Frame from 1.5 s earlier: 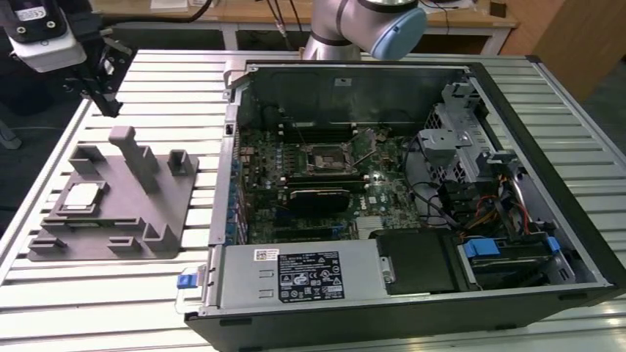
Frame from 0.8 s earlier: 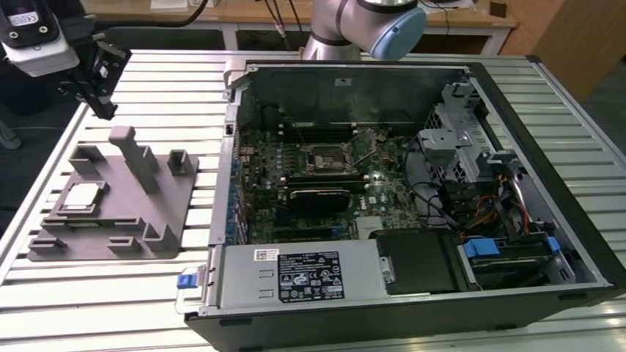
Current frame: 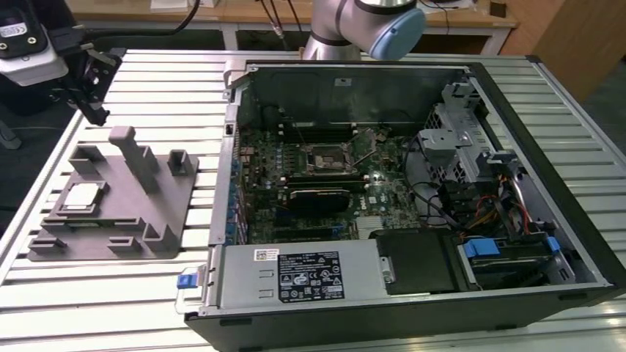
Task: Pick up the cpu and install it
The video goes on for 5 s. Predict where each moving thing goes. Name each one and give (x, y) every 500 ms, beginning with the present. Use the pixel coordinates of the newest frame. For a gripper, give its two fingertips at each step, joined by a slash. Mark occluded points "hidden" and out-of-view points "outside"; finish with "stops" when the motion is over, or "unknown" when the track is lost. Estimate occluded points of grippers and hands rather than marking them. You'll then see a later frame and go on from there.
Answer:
gripper: (102, 119)/(101, 119) (96, 122)/(96, 122) (91, 125)/(91, 125) (87, 127)/(87, 127) (83, 130)/(83, 130) (80, 134)/(80, 134) (78, 137)/(77, 137) (75, 140)/(74, 140) (72, 142)/(72, 142) stops

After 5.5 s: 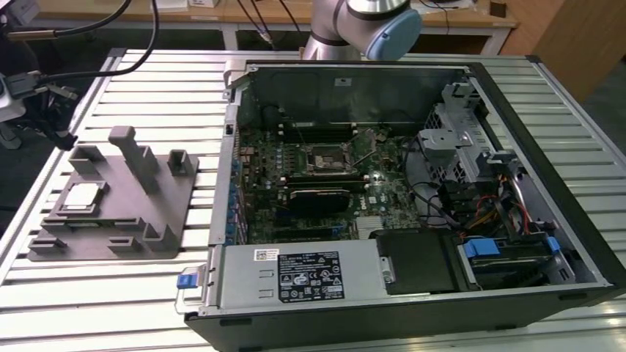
gripper: (69, 144)/(69, 144) (69, 146)/(68, 146) (69, 147)/(69, 147) (70, 149)/(69, 149) (70, 151)/(70, 151) (72, 154)/(71, 154) (73, 156)/(73, 156) (74, 158)/(74, 158) (75, 160)/(75, 160) stops

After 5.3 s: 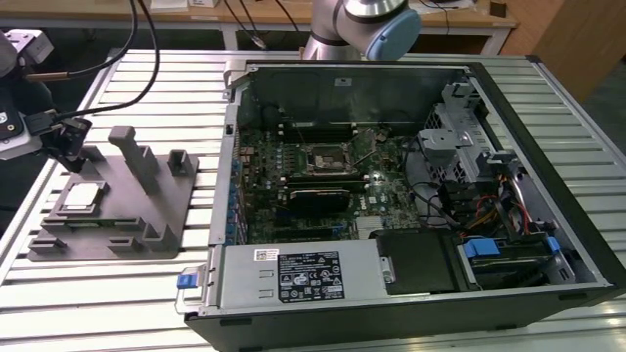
gripper: (78, 166)/(78, 166) (78, 169)/(78, 169) (79, 171)/(78, 171) (79, 172)/(79, 172) (79, 174)/(79, 174) (79, 177)/(79, 177) (78, 179)/(77, 179) (77, 180)/(77, 180) (77, 182)/(77, 182) (78, 184)/(77, 184) (77, 188)/(77, 188)

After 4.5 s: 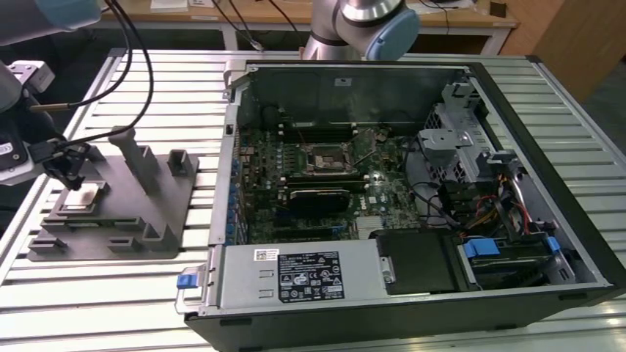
gripper: (78, 184)/(77, 184) (77, 188)/(77, 188) (82, 189)/(82, 189) (83, 191)/(83, 191) (83, 192)/(83, 192) (82, 192)/(82, 192) (82, 192)/(82, 192) (84, 193)/(80, 192) (90, 193)/(74, 192) (94, 192)/(68, 192) (96, 192)/(66, 191)

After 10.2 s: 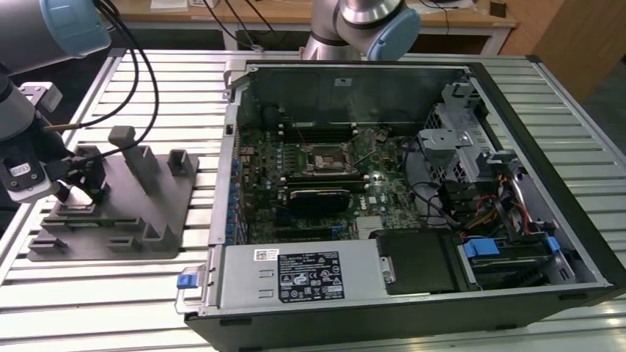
silver square CPU: (81, 196) (80, 195) (78, 194) (76, 191) (73, 189) (70, 186) (67, 183) (65, 180) (63, 177) (61, 175) (59, 172)
gripper: (99, 197)/(72, 198) (99, 197)/(71, 197) (97, 195)/(69, 195) (95, 193)/(67, 193) (93, 190)/(65, 191) (90, 187)/(62, 188) (88, 184)/(59, 185) (86, 182)/(57, 182) (84, 179)/(55, 179) (82, 176)/(52, 177) (80, 174)/(50, 174)

